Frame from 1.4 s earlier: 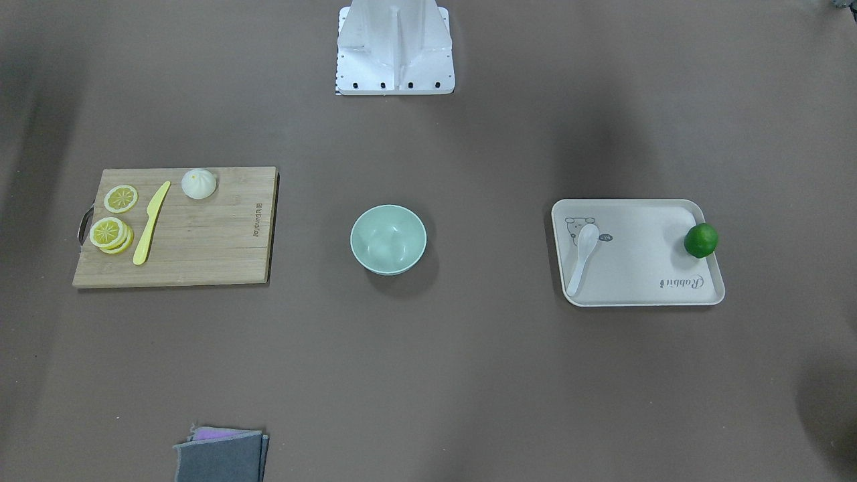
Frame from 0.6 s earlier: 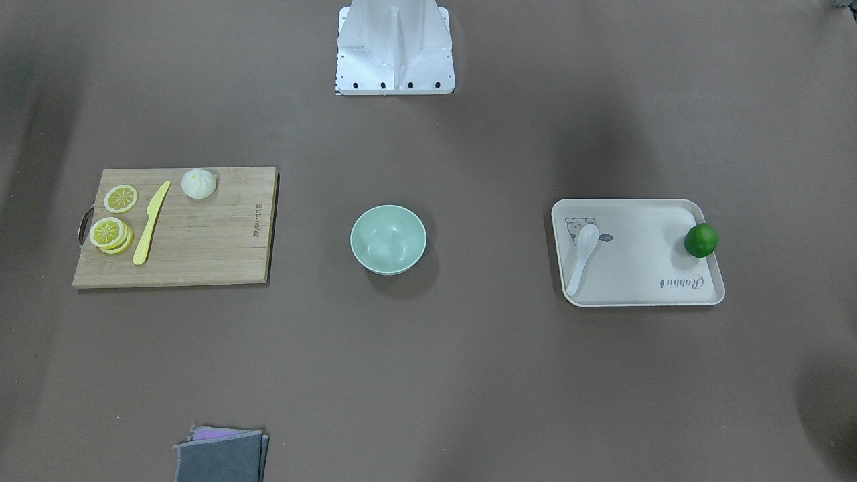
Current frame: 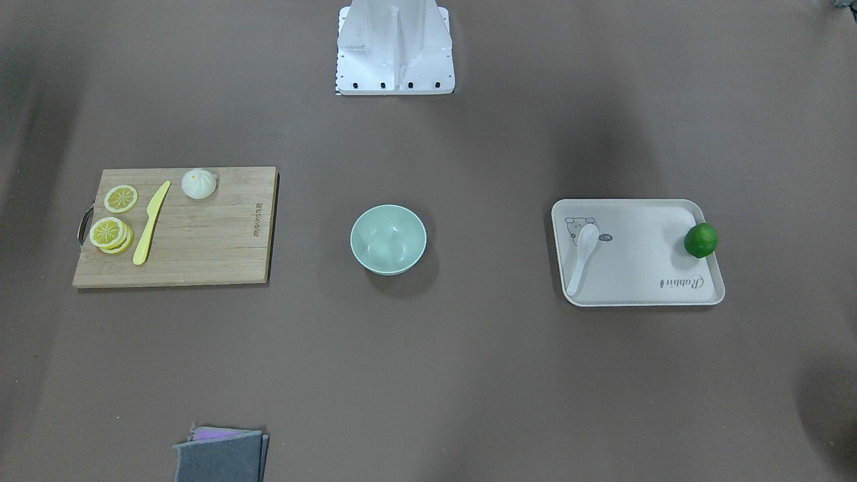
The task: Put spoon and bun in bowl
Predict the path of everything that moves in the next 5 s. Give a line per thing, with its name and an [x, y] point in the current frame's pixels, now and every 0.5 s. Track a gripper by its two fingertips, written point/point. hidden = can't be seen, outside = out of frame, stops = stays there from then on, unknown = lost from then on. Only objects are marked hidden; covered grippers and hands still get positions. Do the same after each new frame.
robot's left gripper: outside outside outside outside/[846, 183] [747, 239]/[694, 209] [648, 260]/[600, 234] [612, 268]/[566, 248] [615, 272]/[570, 253] [615, 281]/[571, 262] [604, 280]/[563, 262] [596, 278]/[566, 265]
robot's right gripper: outside outside outside outside outside outside outside outside [45, 151]/outside [69, 148]/[17, 165] [89, 142]/[39, 161]

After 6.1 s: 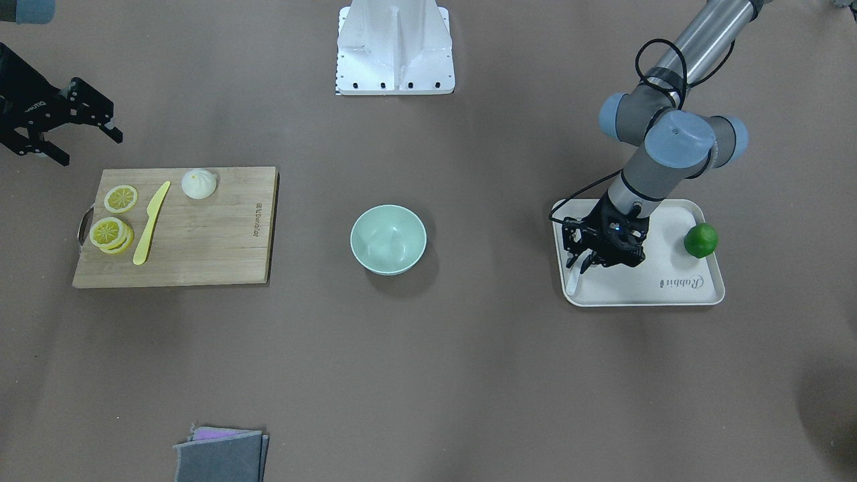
white ceramic spoon: [583, 256] [556, 243] [529, 231] [501, 220] [466, 224] [432, 228] [405, 236] [384, 247] [378, 255] [383, 255] [389, 254]
white steamed bun: [200, 183] [200, 183] [200, 183] [200, 183] [201, 183] [202, 183] [211, 176] [228, 161] [234, 158] [257, 161] [281, 164]
robot's left gripper: [579, 271]/[567, 266] [584, 260]/[576, 257] [555, 233]/[547, 230] [495, 225]/[486, 222] [454, 227]/[445, 224] [420, 236]/[411, 233] [406, 238]/[398, 236] [380, 252]/[372, 250] [375, 262]/[366, 260] [416, 272]/[385, 265] [492, 267]/[443, 252]
robot's right gripper: [120, 141]/[70, 162] [154, 151]/[104, 166] [214, 160]/[167, 167] [214, 174]/[167, 179] [210, 189]/[176, 191] [206, 190]/[186, 191] [203, 182]/[198, 183] [225, 165]/[220, 165] [230, 164]/[226, 164] [236, 163]/[232, 164] [274, 170]/[270, 170]

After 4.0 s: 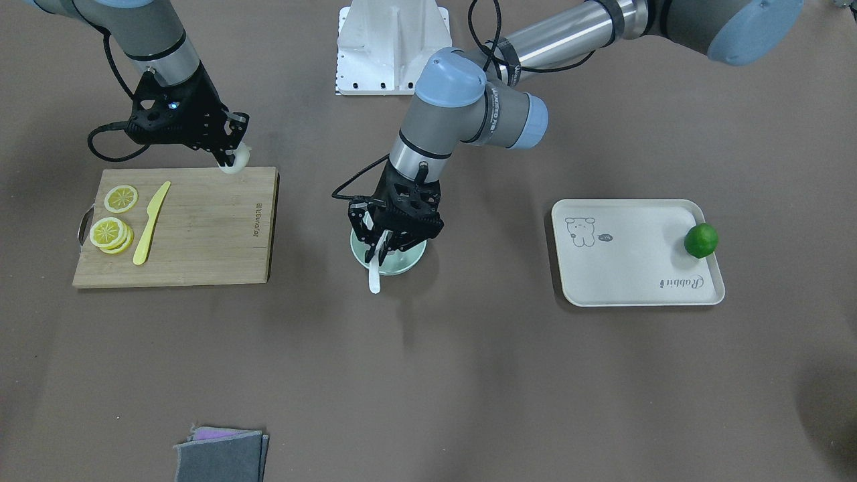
white steamed bun: [234, 158] [258, 161] [282, 165] [346, 195] [380, 219] [388, 236] stops
robot's left gripper: [376, 263]/[367, 261] [419, 272]/[387, 264] [501, 267]/[452, 252] [719, 263]/[662, 240] [832, 254]/[769, 232] [841, 258]/[778, 237] [852, 258]/[789, 239] outside/[833, 220] outside outside outside
robot's right gripper: [231, 164]/[226, 164] [237, 163]/[233, 164] [279, 171]/[275, 172] [355, 201]/[351, 202] [389, 228]/[385, 228] [411, 226]/[381, 228] [356, 212]/[303, 219] [176, 239]/[114, 244] outside outside outside

